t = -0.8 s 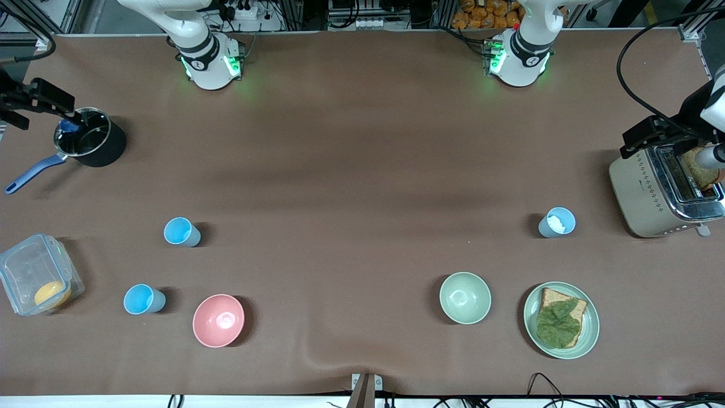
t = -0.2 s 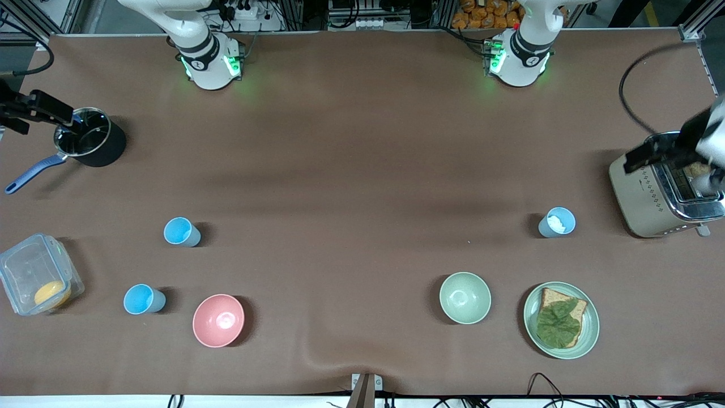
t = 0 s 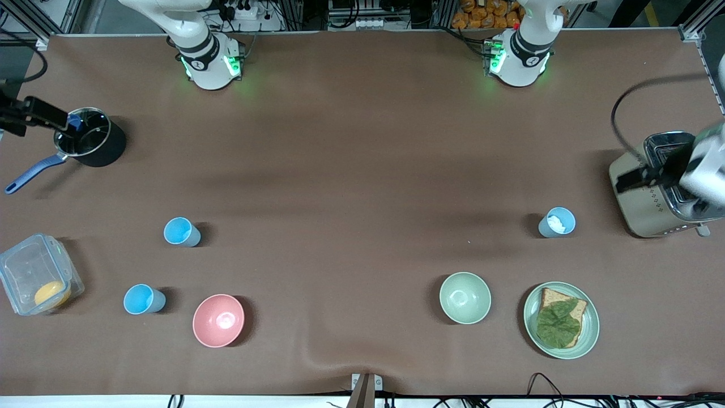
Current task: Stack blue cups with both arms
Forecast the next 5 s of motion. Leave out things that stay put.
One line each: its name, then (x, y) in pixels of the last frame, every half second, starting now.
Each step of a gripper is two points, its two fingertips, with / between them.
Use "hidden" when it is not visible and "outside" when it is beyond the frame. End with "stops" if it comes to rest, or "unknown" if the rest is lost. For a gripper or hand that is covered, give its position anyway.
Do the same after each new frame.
blue cup: (181, 232) (181, 232) (181, 232) (182, 232) (182, 232) (182, 232) (182, 233) (176, 236) (166, 237) (195, 223) (239, 208)
blue cup with white contents: (556, 222) (556, 222) (556, 222) (542, 221) (527, 220) (487, 211) (403, 192) (359, 190) (348, 195) stops
robot's left gripper: (618, 192)/(660, 187) (578, 218)/(612, 213) (566, 216)/(596, 212) (562, 219)/(582, 217) (558, 225)/(559, 225) (505, 213)/(506, 212) (408, 187)/(409, 187) (370, 185)/(371, 185) (356, 189)/(357, 189) (348, 201)/(362, 193) (392, 221)/(418, 199)
robot's right gripper: (28, 132)/(74, 133) (53, 158)/(92, 161) (97, 203)/(131, 207) (150, 221)/(182, 224) (148, 226)/(177, 231) (156, 225)/(184, 234) (169, 228)/(180, 233) (169, 234)/(170, 234) (156, 234)/(158, 235) (191, 217)/(192, 218) (239, 201)/(240, 202)

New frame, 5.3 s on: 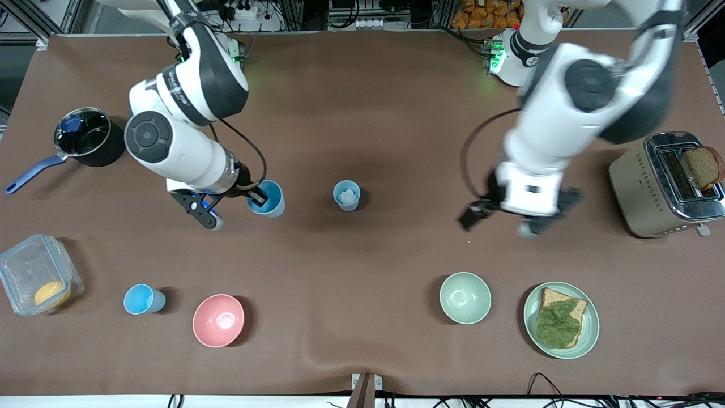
blue cup: (266, 198) (314, 196) (341, 189) stops
robot's left gripper: (467, 228)/(497, 207) (575, 227)/(613, 214) (605, 222)/(647, 214) (607, 213)/(650, 206) (605, 206)/(649, 199) (603, 197)/(648, 190) (595, 194)/(641, 188) (593, 192)/(640, 186) (595, 190)/(642, 182) (608, 167)/(656, 158) (628, 142)/(677, 132)
robot's right gripper: (261, 193)/(262, 194) (307, 192)/(309, 193) (340, 180)/(341, 180) (339, 181)/(340, 182) (333, 180)/(342, 189) (250, 184)/(280, 201) (154, 195)/(188, 202) (116, 165)/(153, 165) (71, 150)/(112, 148) (47, 145)/(92, 145) (29, 138)/(77, 139)

